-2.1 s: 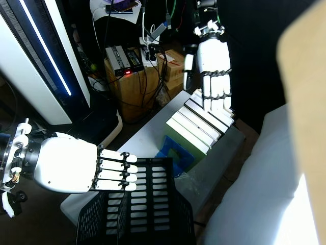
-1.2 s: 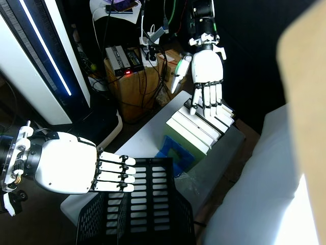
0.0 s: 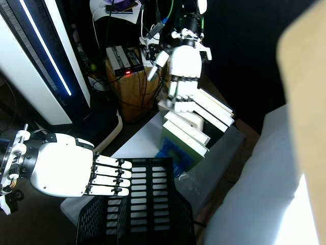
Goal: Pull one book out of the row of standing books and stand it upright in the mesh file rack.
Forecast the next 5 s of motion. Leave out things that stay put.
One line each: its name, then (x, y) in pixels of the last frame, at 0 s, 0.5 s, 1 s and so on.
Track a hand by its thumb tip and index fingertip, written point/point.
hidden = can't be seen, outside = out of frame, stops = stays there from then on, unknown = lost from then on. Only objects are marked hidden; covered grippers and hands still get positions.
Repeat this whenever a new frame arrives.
beige hardcover book: (180, 119) (175, 116) (173, 115) stops
left robot hand: (93, 148)/(132, 165) (92, 149)/(130, 167) (91, 150)/(129, 167) (90, 149)/(129, 165) (93, 137)/(132, 149) (127, 107)/(153, 107) (138, 101)/(163, 95) (148, 95)/(172, 85) (154, 87)/(179, 78) (155, 91)/(181, 79) (155, 96)/(181, 84)
right robot hand: (149, 80)/(169, 106) (142, 73)/(159, 99) (137, 69)/(154, 94) (142, 64)/(159, 91) (168, 58)/(193, 79) (201, 60)/(234, 66) (203, 58)/(235, 63) (205, 56)/(236, 61) (206, 54)/(236, 58) (206, 52)/(237, 56) (208, 50)/(238, 52)

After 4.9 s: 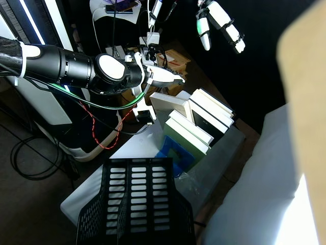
left robot hand: (155, 94)/(182, 82) (154, 103)/(179, 92) (156, 106)/(177, 97) (156, 107)/(177, 98) (156, 108)/(176, 98) (155, 108)/(176, 98) (154, 107)/(174, 98) (155, 109)/(175, 99) (155, 110)/(176, 100) (152, 110)/(173, 99) (152, 111)/(173, 100)

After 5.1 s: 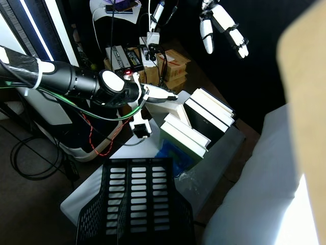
beige hardcover book: (168, 116) (171, 121) (176, 121) (179, 120) (180, 119) (180, 118) (180, 118) (180, 118) (181, 118) (179, 118) (177, 120)
left robot hand: (152, 111)/(173, 101) (153, 115)/(177, 104) (157, 115)/(182, 104) (159, 115)/(185, 103) (157, 113)/(183, 101) (158, 110)/(184, 98) (164, 104)/(189, 92) (164, 109)/(187, 98) (166, 110)/(186, 99) (164, 110)/(180, 102) (164, 112)/(175, 106)
right robot hand: (210, 53)/(242, 57) (209, 59)/(242, 65) (211, 60)/(243, 66) (211, 60)/(243, 66) (210, 60)/(243, 66) (210, 60)/(242, 65) (210, 59)/(242, 64) (213, 57)/(244, 61) (214, 53)/(244, 57) (215, 51)/(246, 54) (215, 49)/(246, 52)

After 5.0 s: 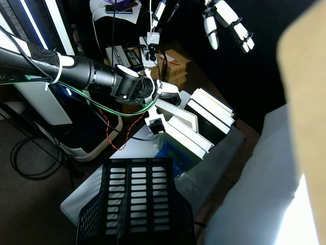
beige hardcover book: (177, 120) (177, 120) (177, 120) (179, 119) (186, 120) (197, 123) (207, 131) (212, 133) (224, 141) (234, 157) (225, 180)
left robot hand: (164, 112)/(175, 106) (164, 112)/(175, 106) (164, 111)/(176, 105) (165, 110)/(177, 104) (169, 109)/(183, 103) (175, 109)/(196, 102) (185, 111)/(209, 106) (193, 111)/(219, 106) (204, 111)/(235, 101) (212, 115)/(250, 102) (200, 133)/(244, 127)
right robot hand: (215, 49)/(246, 52) (215, 49)/(246, 52) (215, 49)/(246, 52) (215, 50)/(245, 53) (213, 52)/(244, 56) (213, 54)/(244, 57) (213, 55)/(244, 58) (213, 55)/(244, 59) (212, 56)/(244, 60) (212, 57)/(244, 61) (211, 58)/(243, 63)

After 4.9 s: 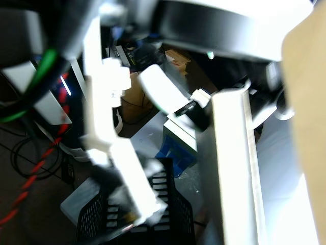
beige hardcover book: (230, 176) (203, 197) (186, 201) (171, 204) (164, 204) (172, 192) (172, 195) (167, 202) (158, 204) (151, 213) (150, 218)
left robot hand: (206, 128)/(250, 119) (176, 156)/(220, 156) (164, 164)/(204, 165) (152, 171)/(190, 173) (147, 174)/(181, 178) (155, 167)/(184, 170) (159, 174)/(188, 176) (158, 183)/(188, 186) (150, 185)/(177, 192) (145, 192)/(173, 202) (142, 203)/(167, 212)
right robot hand: (211, 58)/(243, 62) (210, 59)/(242, 64) (210, 59)/(242, 64) (210, 60)/(242, 65) (209, 60)/(241, 65) (209, 59)/(240, 65) (208, 60)/(238, 65) (207, 60)/(237, 66) stops

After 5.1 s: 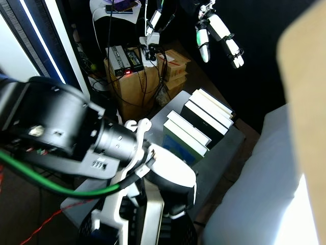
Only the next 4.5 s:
beige hardcover book: (150, 219) (152, 223) (157, 224) (161, 224) (164, 217) (171, 212) stops
left robot hand: (141, 205)/(166, 214) (144, 207)/(171, 217) (148, 208)/(175, 219) (149, 214)/(184, 226) (147, 216)/(194, 225) (143, 213)/(191, 226) (152, 169)/(210, 175) (136, 130)/(192, 135) (107, 110)/(159, 121) (105, 99)/(154, 111)
right robot hand: (206, 62)/(237, 67) (206, 62)/(236, 68) (206, 62)/(236, 68) (206, 62)/(236, 68) (206, 63)/(236, 68) (206, 62)/(236, 68) (206, 58)/(239, 62) (203, 48)/(245, 53) (198, 34)/(248, 44) (193, 34)/(244, 47)

